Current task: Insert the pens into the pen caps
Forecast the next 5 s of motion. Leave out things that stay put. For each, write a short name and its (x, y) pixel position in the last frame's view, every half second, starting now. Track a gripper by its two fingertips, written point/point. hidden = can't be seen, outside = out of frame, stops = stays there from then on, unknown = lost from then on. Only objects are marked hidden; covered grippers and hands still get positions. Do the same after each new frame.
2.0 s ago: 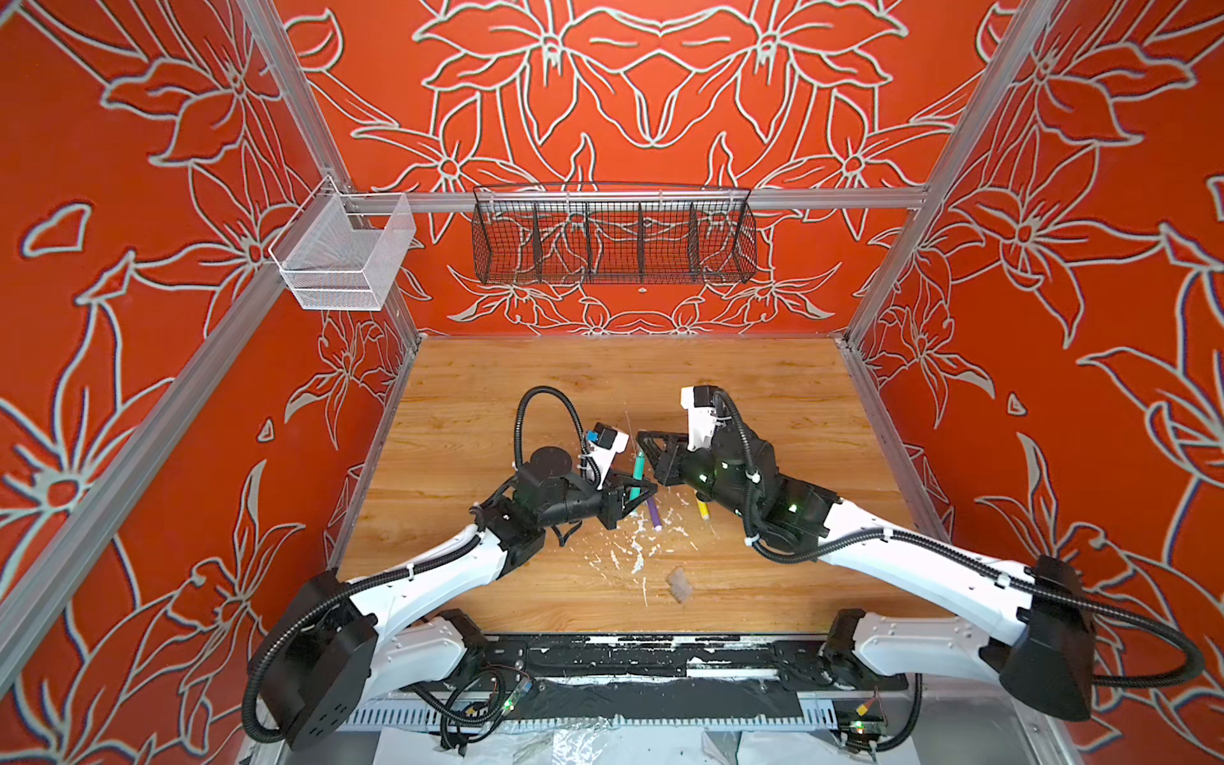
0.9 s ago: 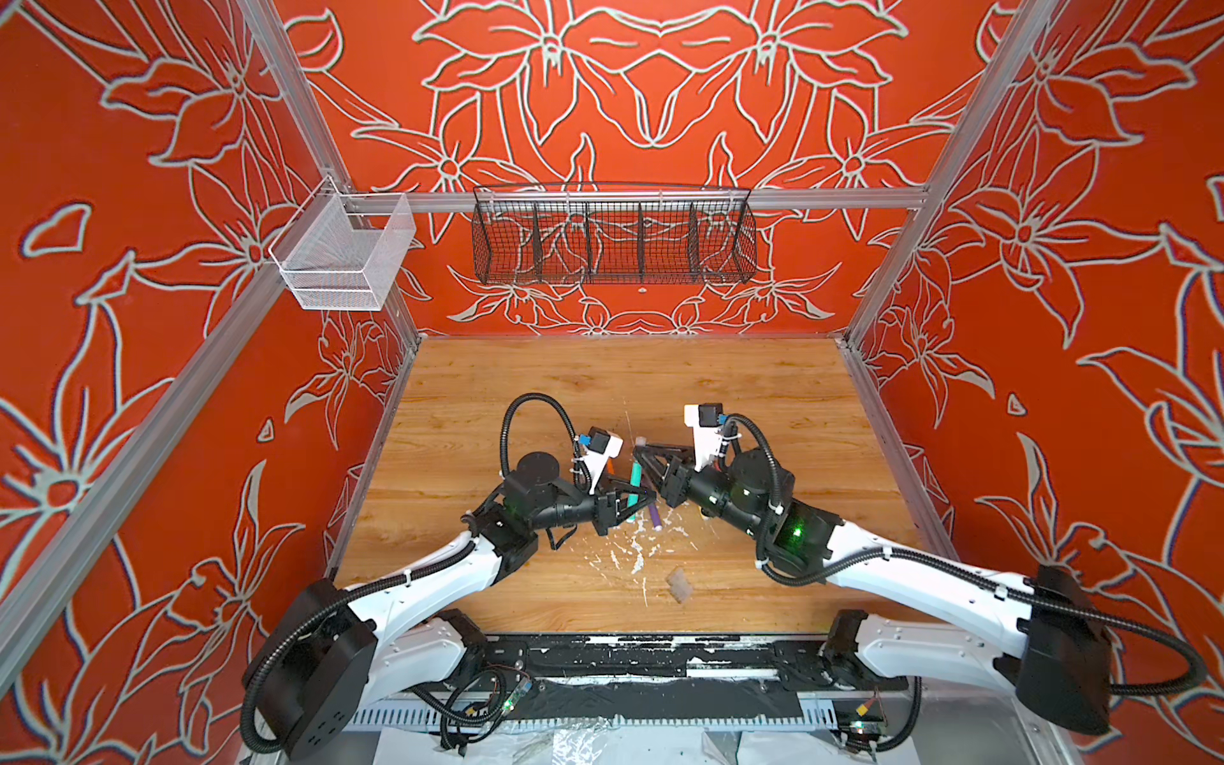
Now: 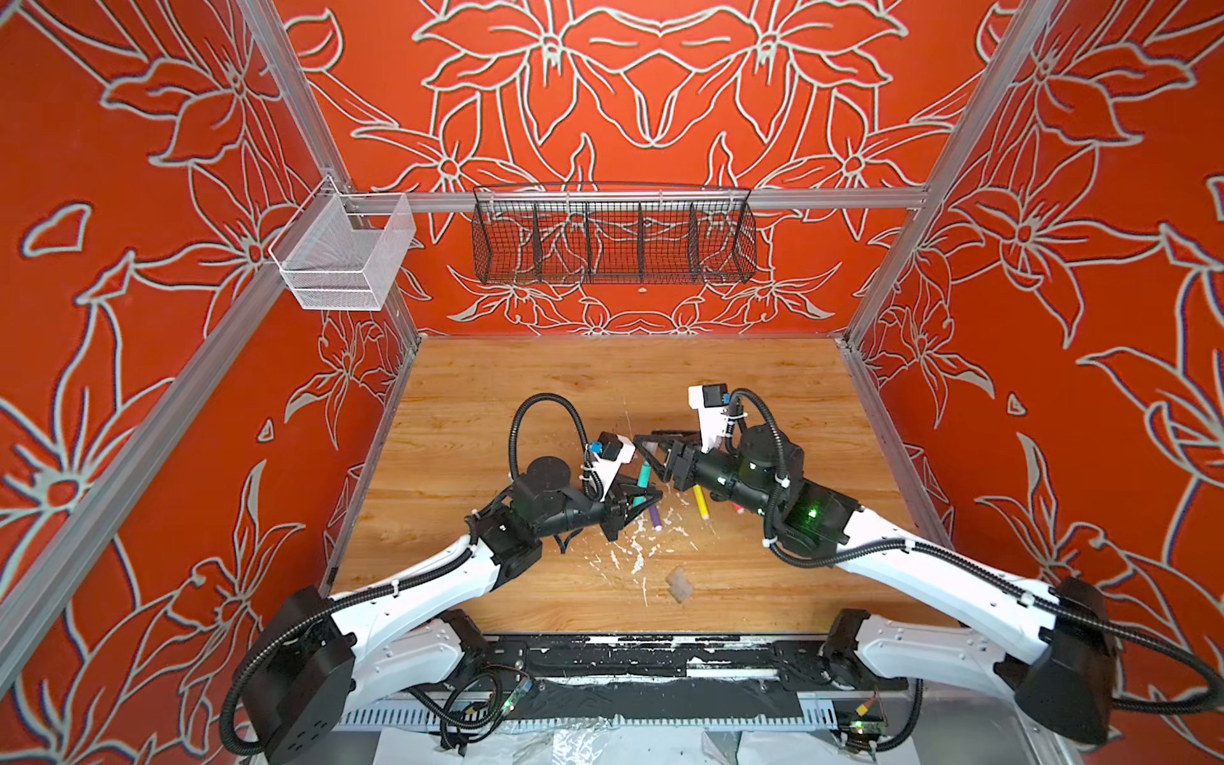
green pen: (643, 486) (643, 485) (642, 488) (634, 494) (623, 497) (615, 489) (607, 475) (600, 472) hidden hidden (557, 501)
clear pen cap: (646, 457) (646, 456) (646, 459) (641, 468) (631, 472) (622, 463) (615, 450) (610, 448) hidden hidden (553, 522)
robot's left gripper: (656, 490)/(660, 494) (655, 488)/(658, 493) (655, 490)/(659, 494) (652, 499)/(655, 504) (632, 504)/(636, 508) (627, 485)/(632, 488) (607, 474)/(612, 478) (578, 441)/(584, 443) (543, 482)/(549, 481) (544, 500)/(550, 499) (553, 503)/(559, 503)
robot's right gripper: (634, 440)/(650, 436) (633, 441)/(641, 439) (633, 446)/(638, 444) (633, 460)/(637, 457) (617, 471)/(623, 469) (608, 450)/(614, 448) (594, 451)/(601, 450) (602, 487)/(620, 480) (706, 460)/(748, 454) (769, 457)/(817, 465) (783, 469)/(830, 483)

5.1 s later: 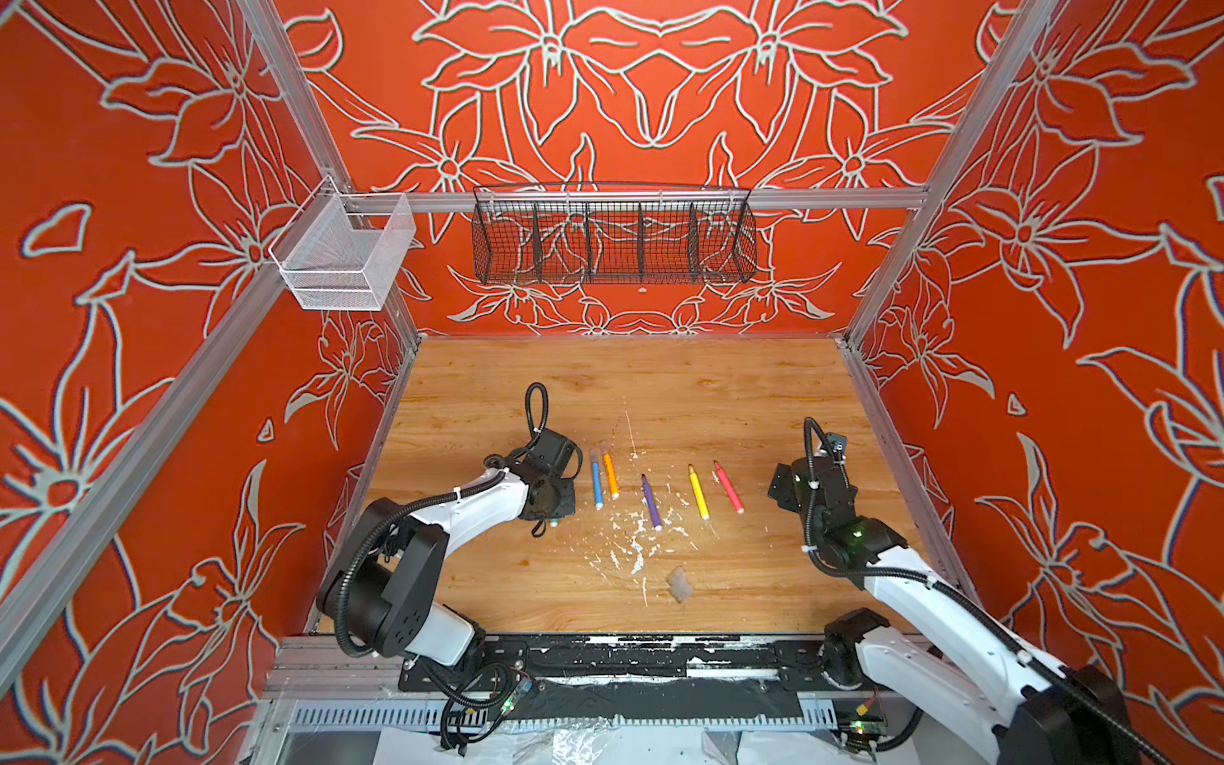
green pen: (557, 501) (578, 478) (585, 477) (589, 476) (589, 476) (589, 476) (589, 476) hidden (589, 476) (589, 476) hidden
clear pen cap: (553, 522) (576, 499) (583, 497) (587, 495) (587, 495) (587, 495) (587, 495) hidden (587, 495) (587, 495) hidden
robot's left gripper: (554, 505)/(560, 504) (575, 484)/(581, 483) (586, 476)/(594, 475) (585, 480)/(595, 479) (590, 473)/(602, 473) (643, 465)/(655, 466) (641, 487)/(655, 489) (644, 498)/(658, 500) (649, 502)/(657, 503) (656, 501)/(659, 501) (656, 487)/(659, 488)
robot's right gripper: (783, 468)/(830, 482) (782, 467)/(828, 482) (781, 469)/(827, 483) (781, 469)/(827, 484) (781, 470)/(827, 484) (781, 468)/(825, 482) (779, 466)/(821, 479) (779, 466)/(821, 479) (779, 466)/(821, 479) (771, 464)/(811, 477) (699, 457)/(727, 464)

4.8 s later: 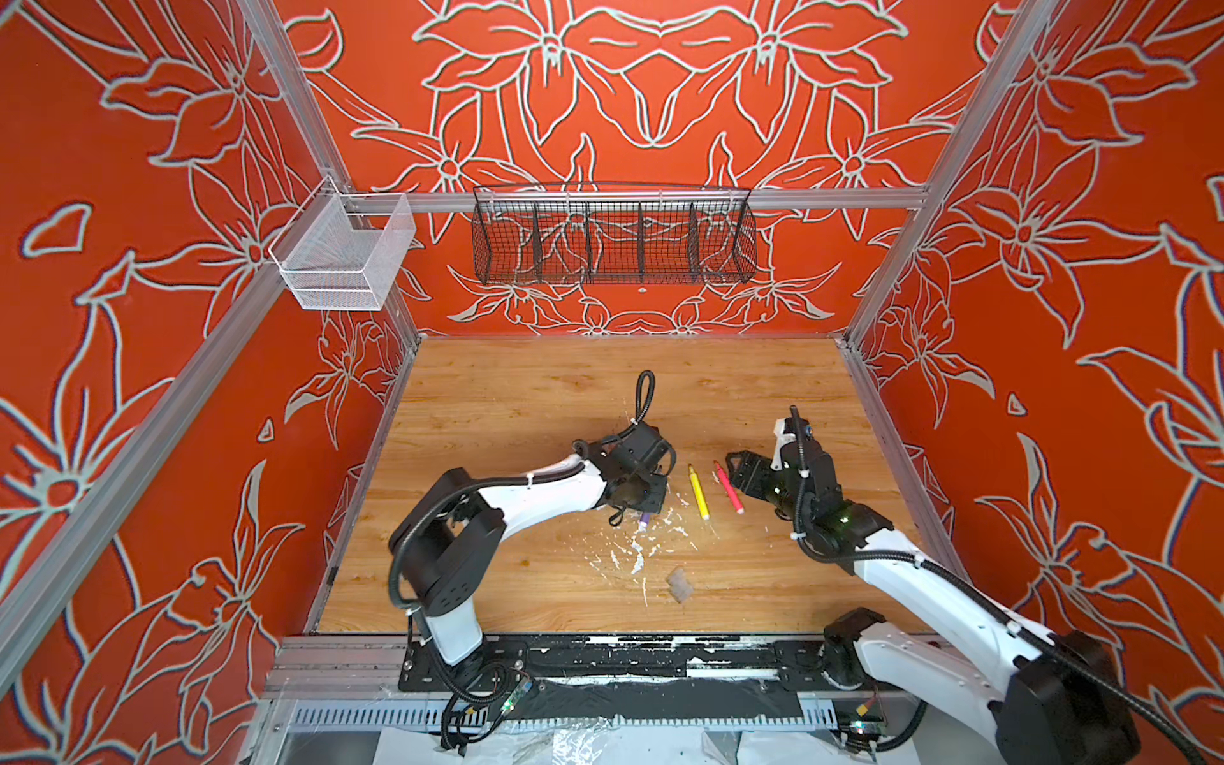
purple pen: (648, 501) (662, 485) (663, 494) (663, 492) (662, 488) (662, 488) (617, 467) (607, 455) stops
robot's left gripper: (651, 495)/(654, 496) (662, 489)/(665, 491) (664, 487)/(667, 489) (666, 487)/(669, 489) (666, 487)/(673, 491) (666, 487)/(671, 490) (626, 471)/(630, 472) (615, 460)/(620, 461) stops
robot's right gripper: (728, 456)/(759, 467) (672, 462)/(695, 466) (659, 462)/(680, 466) (663, 461)/(668, 463) (656, 459)/(661, 460) (655, 460)/(660, 462) (664, 499)/(681, 500) (685, 558)/(706, 556) (686, 575)/(706, 573) (681, 596)/(702, 590) (676, 593)/(704, 586)

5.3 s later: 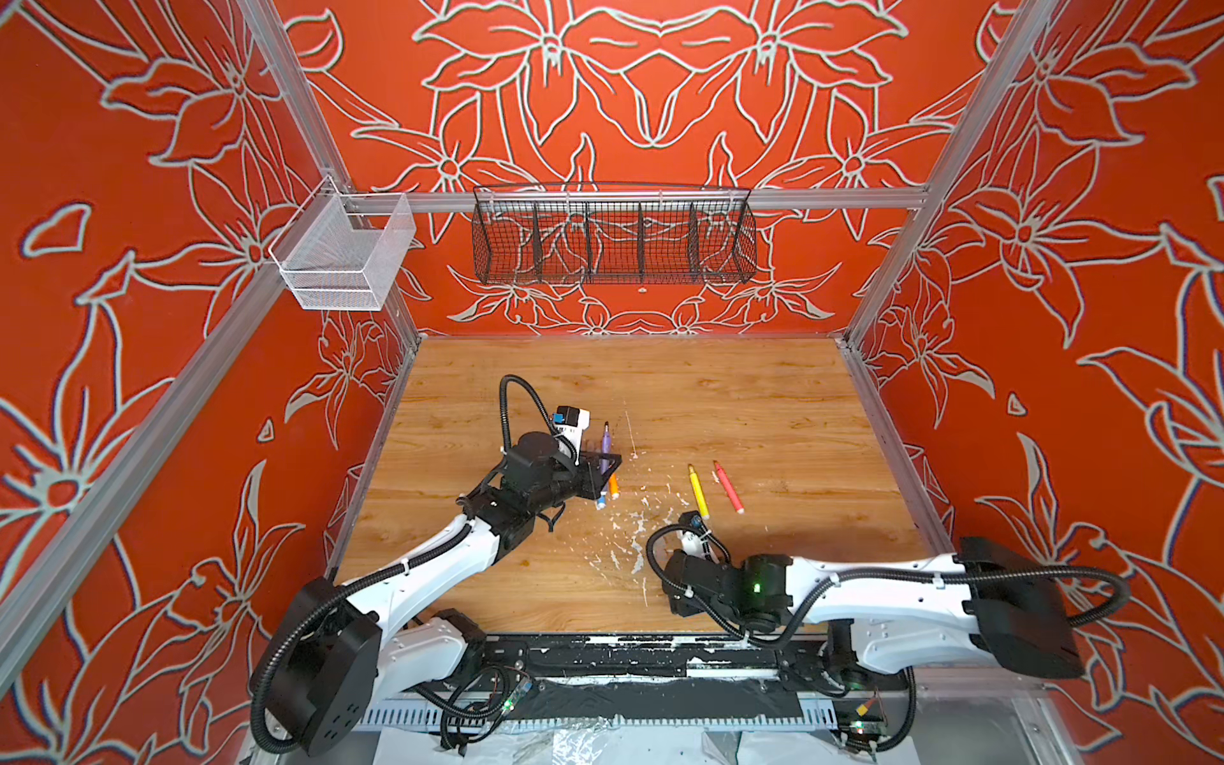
purple pen: (606, 451) (606, 451) (606, 451) (606, 453) (606, 453) (610, 456) (625, 466) (633, 472) stops
clear pen cap: hidden hidden hidden hidden hidden hidden (677, 455) (666, 446) (650, 428) (642, 419) (637, 427)
robot's left gripper: (614, 458)/(619, 459) (614, 458)/(619, 459) (614, 458)/(619, 459) (614, 460)/(618, 461) (614, 461)/(618, 461) (618, 461)/(622, 462) (639, 476)/(644, 478) stops
robot's right gripper: (666, 582)/(698, 574) (671, 584)/(703, 575) (694, 591)/(723, 585) (693, 585)/(712, 582) (699, 582)/(706, 581) (707, 554)/(714, 554) (689, 469)/(696, 469) (651, 448)/(657, 448) (652, 432)/(657, 432) (639, 417)/(644, 418) (633, 427)/(638, 427)

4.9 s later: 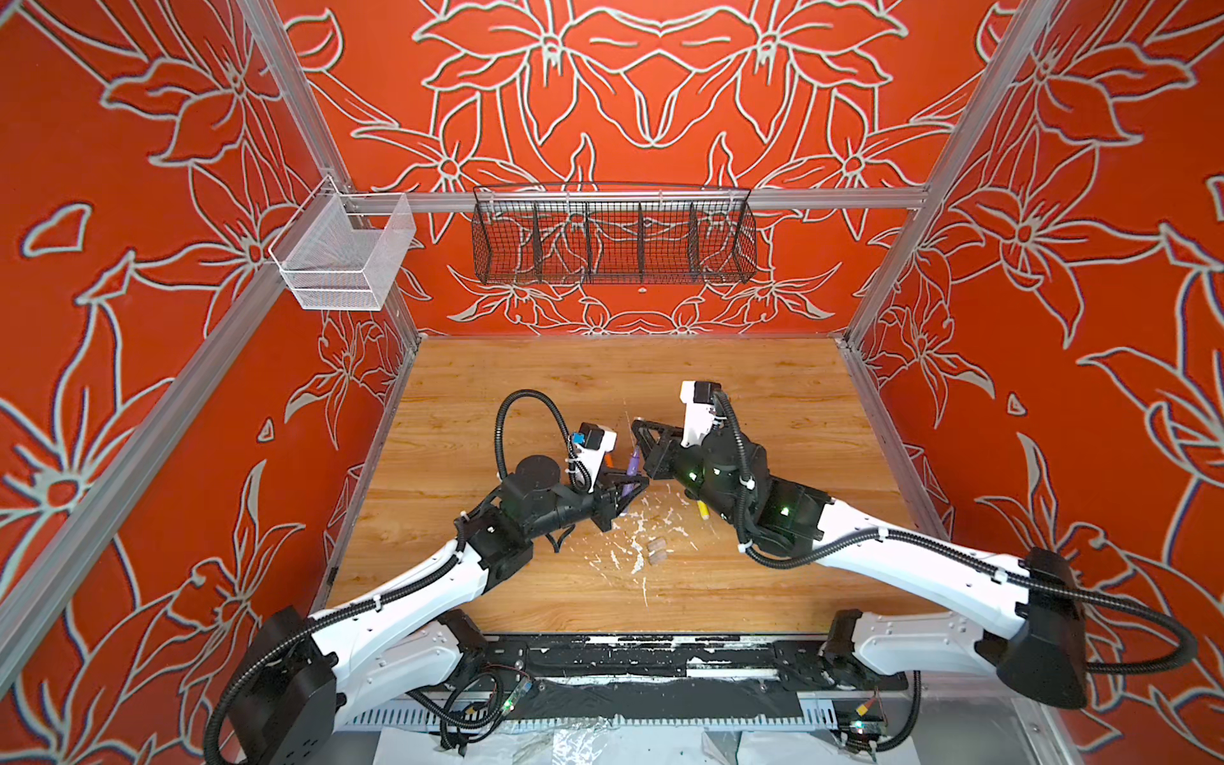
clear pen cap: (637, 425) (637, 436) (633, 449) (637, 461) (628, 449) (631, 449) (634, 454) (638, 461) (644, 467) (650, 461) (637, 448)
robot's right gripper: (634, 424)/(640, 425) (632, 436)/(637, 436) (629, 449)/(633, 449) (632, 462)/(636, 462) (639, 478)/(652, 475) (630, 443)/(648, 439) (621, 440)/(628, 438) (624, 454)/(630, 453) (626, 456)/(632, 454) (632, 449)/(637, 448) (639, 450)/(644, 449)

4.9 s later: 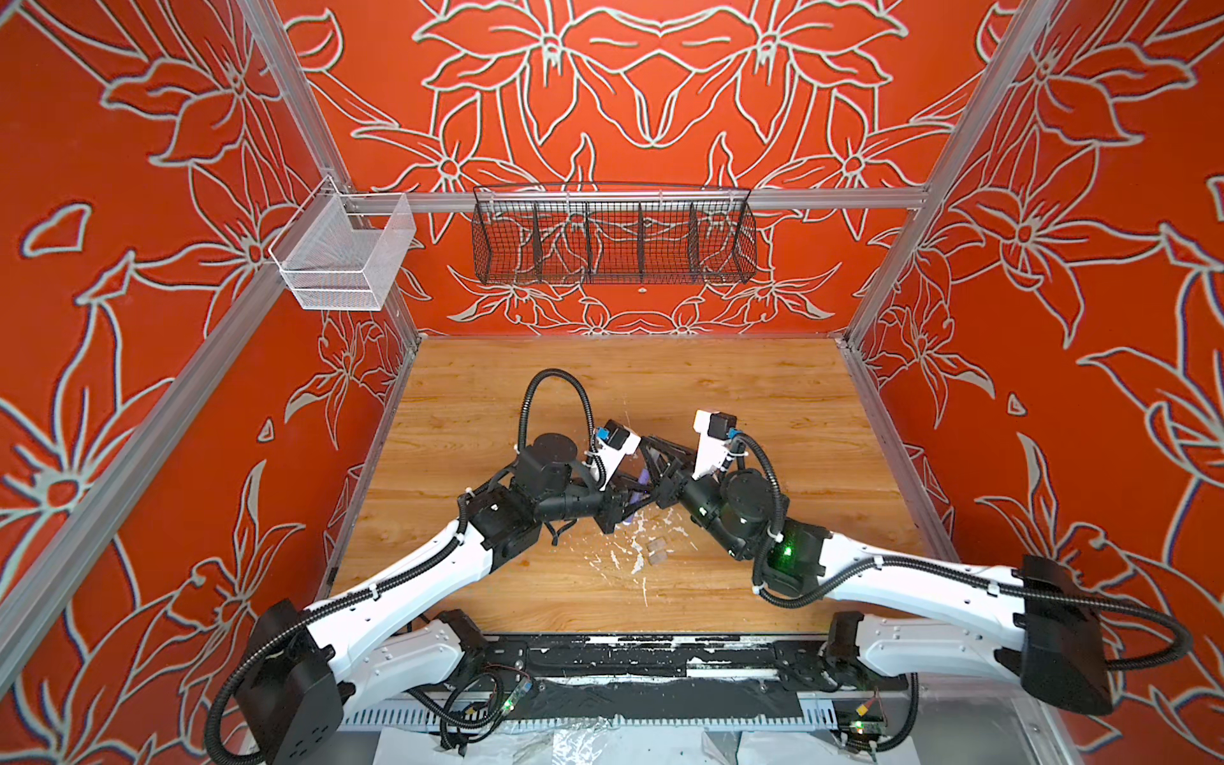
purple pen: (641, 484) (587, 438) hidden hidden (574, 476) hidden hidden hidden (579, 472) stops
clear pen cap: (654, 461) (585, 411) hidden (553, 506) (570, 495) hidden hidden hidden hidden hidden hidden
robot's left gripper: (650, 483)/(654, 487) (573, 449)/(579, 449) (531, 484)/(537, 481) (541, 485)/(546, 482) (571, 476)/(576, 474) (577, 477)/(585, 474) (573, 477)/(585, 474) (602, 469)/(615, 470) (669, 497)/(683, 497) (698, 497)/(712, 498) (696, 503)/(707, 504)
robot's right gripper: (636, 449)/(641, 447) (667, 481)/(709, 462) (722, 471)/(771, 460) (693, 473)/(743, 458) (703, 469)/(752, 456) (695, 477)/(745, 461) (695, 477)/(744, 460) (697, 473)/(748, 457) (758, 449)/(809, 456) (788, 460)/(834, 477) (780, 459)/(824, 475)

